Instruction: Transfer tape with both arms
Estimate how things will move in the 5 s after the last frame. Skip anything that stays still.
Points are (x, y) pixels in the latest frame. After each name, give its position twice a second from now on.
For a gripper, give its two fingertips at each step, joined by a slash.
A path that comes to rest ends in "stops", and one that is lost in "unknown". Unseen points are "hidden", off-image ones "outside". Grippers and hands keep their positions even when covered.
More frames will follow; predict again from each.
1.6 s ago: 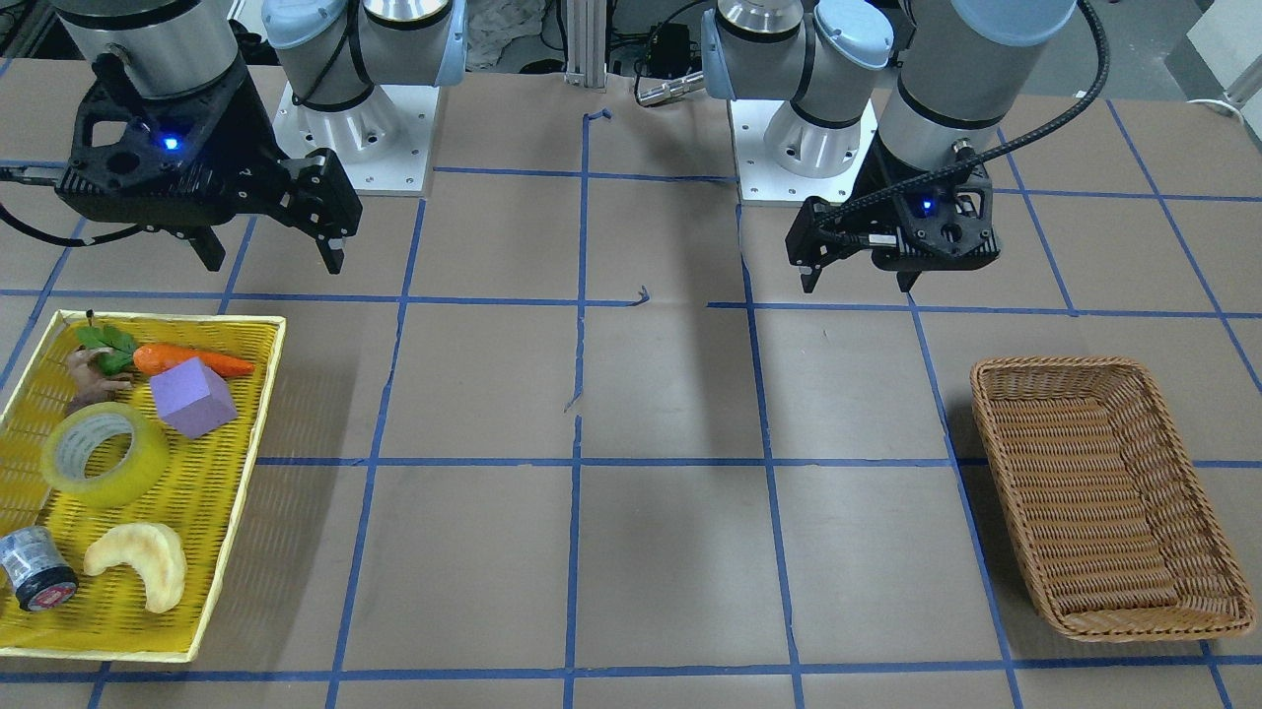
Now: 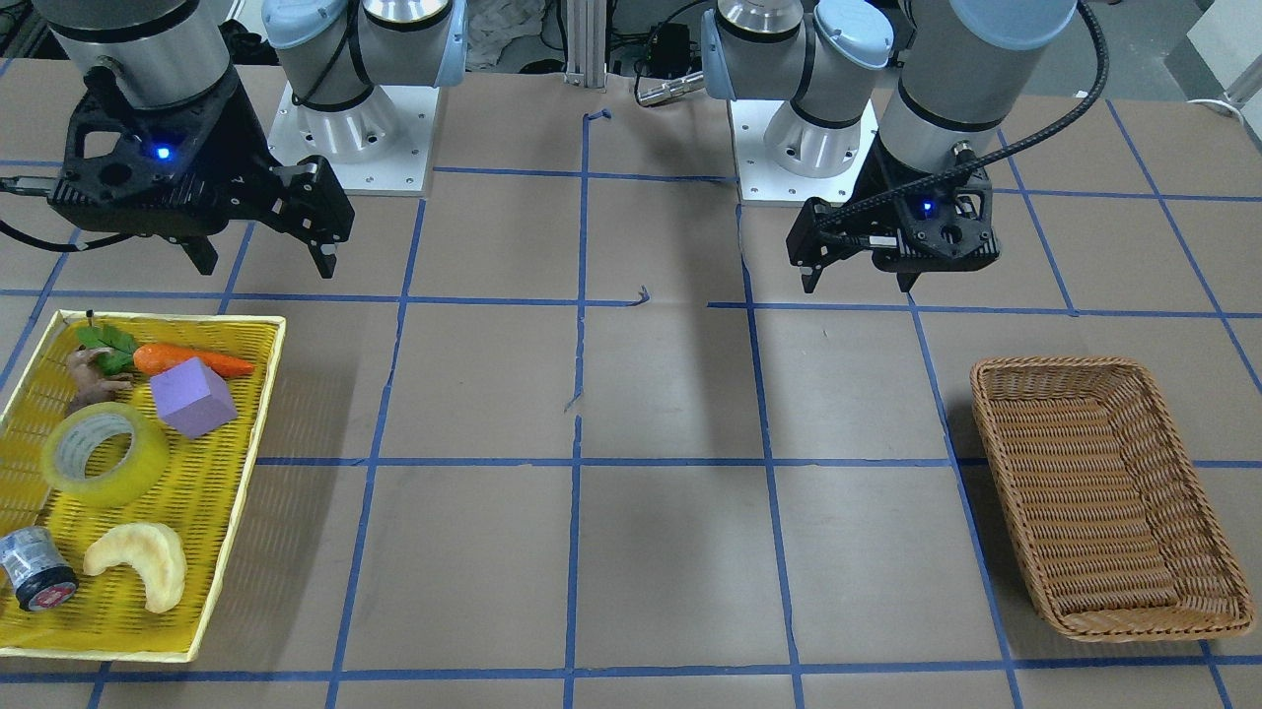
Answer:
yellow tape roll: (104, 453) (104, 453) (104, 453) (104, 453) (104, 453) (104, 453) (104, 453) (104, 453) (101, 461) (91, 484) (105, 507)
robot's right gripper: (326, 269)/(218, 266) (325, 270)/(217, 267) (325, 270)/(217, 267) (323, 269)/(214, 266) (277, 289)/(170, 281) (131, 359)/(24, 370) (53, 442)/outside (90, 448)/(9, 486) (91, 454)/(57, 471) (42, 470)/(21, 479) (58, 520)/(32, 528)

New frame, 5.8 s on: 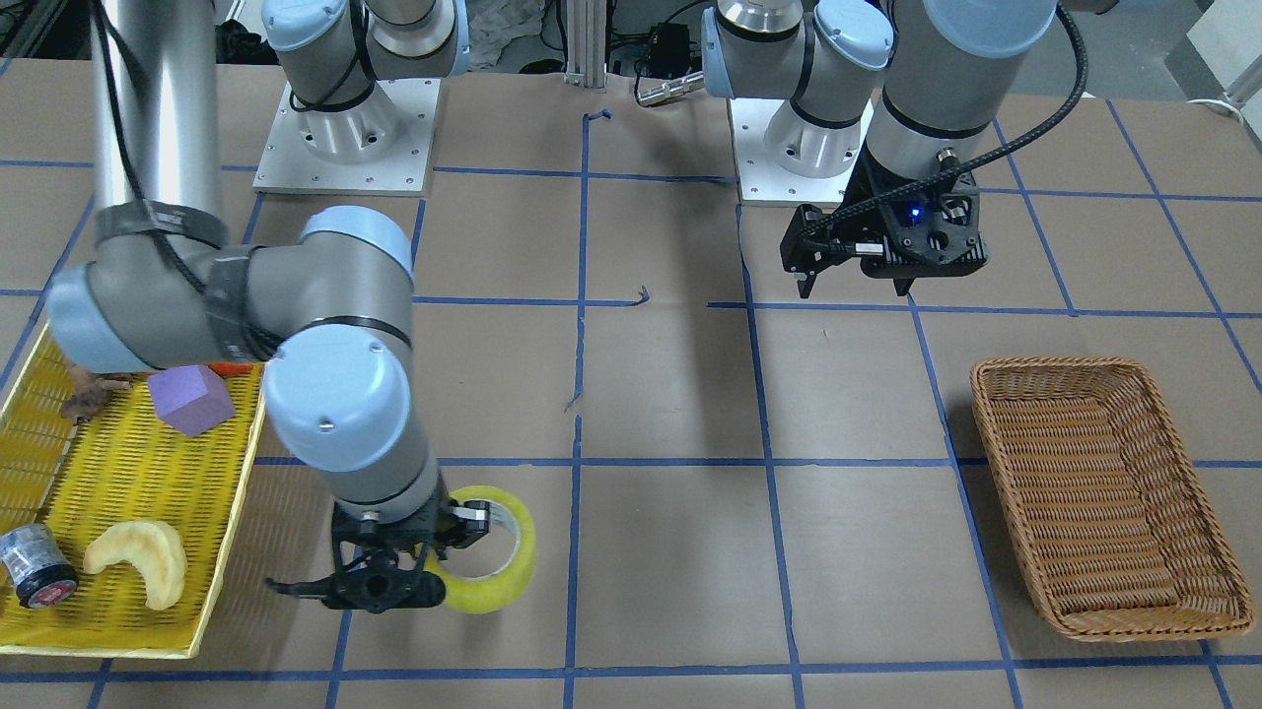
yellow tape roll: (481, 549) (556, 556) (572, 560) (573, 561) (572, 560) (570, 560) (566, 559) (559, 558) (564, 556) (731, 539) (897, 521)
robot's left gripper: (894, 290)/(806, 293) (900, 296)/(814, 300) (902, 316)/(816, 322) (908, 380)/(820, 388) (846, 493)/(764, 497) (740, 550)/(664, 559) (657, 549)/(585, 559) (632, 547)/(574, 555) (607, 555)/(590, 557) (701, 542)/(681, 543) (939, 525)/(918, 526)
robot's right gripper: (437, 543)/(417, 544) (526, 544)/(508, 544) (548, 551)/(519, 550) (529, 502)/(439, 503) (373, 353)/(263, 350) (342, 276)/(235, 271) (344, 283)/(238, 277) (343, 283)/(237, 278) (341, 277)/(234, 272) (343, 277)/(237, 273) (349, 271)/(244, 267)

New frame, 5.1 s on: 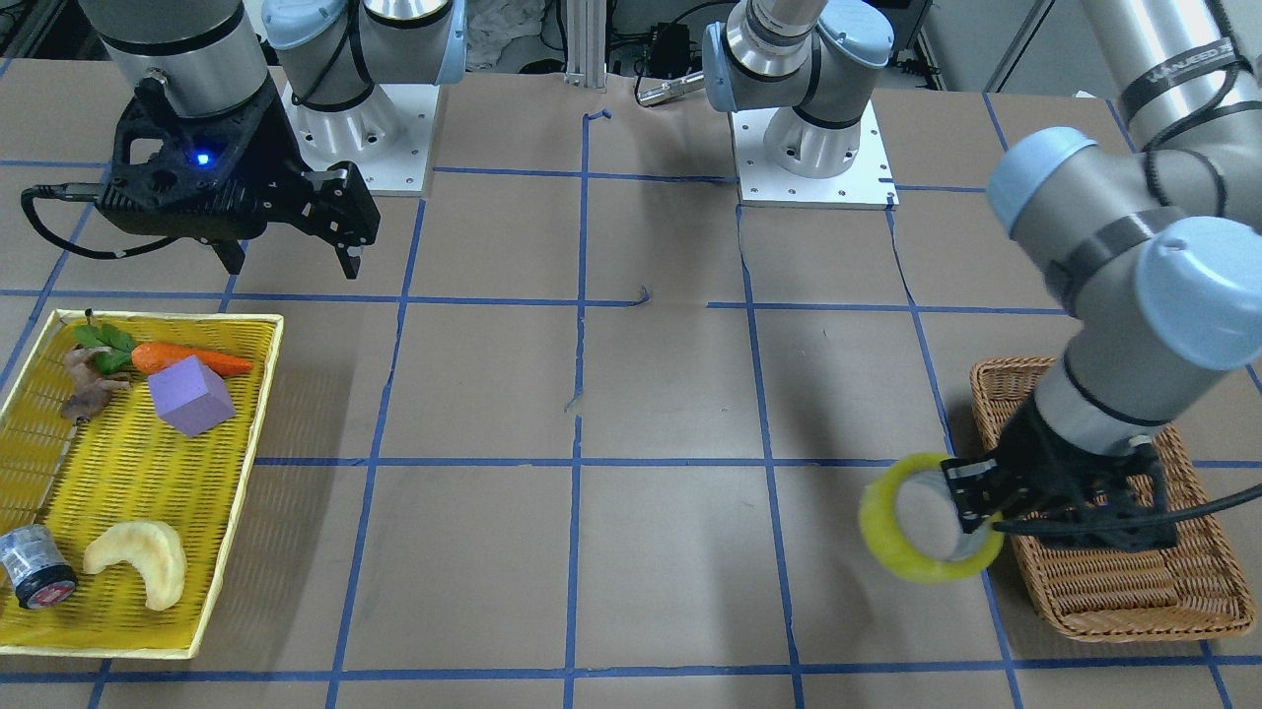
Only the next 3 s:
yellow tape roll: (929, 518) (1023, 486) (1116, 455) (1107, 464) stops
robot's left gripper: (989, 522)/(968, 522) (1174, 487)/(1154, 485) (1162, 463)/(1145, 462) (1201, 458)/(1145, 455) (1218, 367)/(1142, 374) (1061, 315)/(972, 321) (924, 304)/(833, 307)

